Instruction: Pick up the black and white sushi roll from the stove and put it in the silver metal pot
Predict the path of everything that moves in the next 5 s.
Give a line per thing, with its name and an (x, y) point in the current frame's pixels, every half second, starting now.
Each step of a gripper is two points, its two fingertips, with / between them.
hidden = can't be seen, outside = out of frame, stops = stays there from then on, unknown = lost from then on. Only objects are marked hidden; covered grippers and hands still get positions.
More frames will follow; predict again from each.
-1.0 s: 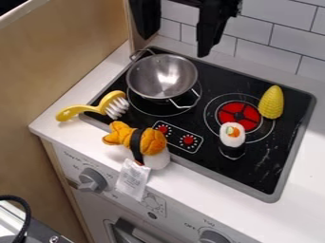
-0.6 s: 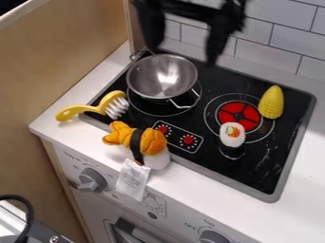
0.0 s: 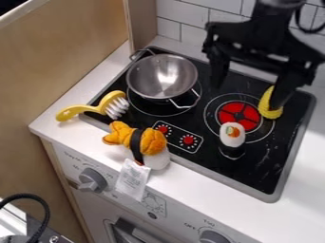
black and white sushi roll: (232, 141) (232, 141) (232, 140) (232, 140) (232, 139) (219, 120) (198, 88) (177, 57) (162, 46) (156, 65) (154, 73)
black robot gripper: (216, 89)/(273, 110) (211, 117)/(266, 138) (211, 130)/(260, 149) (213, 133)/(254, 149) (215, 136)/(247, 149) (204, 120)/(230, 131) (185, 92)/(206, 102) (167, 63)/(182, 72) (154, 54)/(166, 62) (150, 73)/(162, 79) (144, 71)/(163, 81)

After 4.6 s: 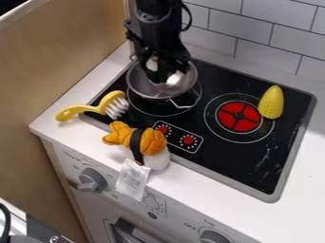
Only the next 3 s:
black and white sushi roll: (155, 69) (154, 74) (154, 79) stops
black robot gripper: (150, 77)/(161, 83) (143, 69)/(163, 80) (136, 61)/(166, 78) (138, 55)/(172, 74) (144, 50)/(182, 68) (153, 51)/(194, 70) (159, 52)/(202, 71)

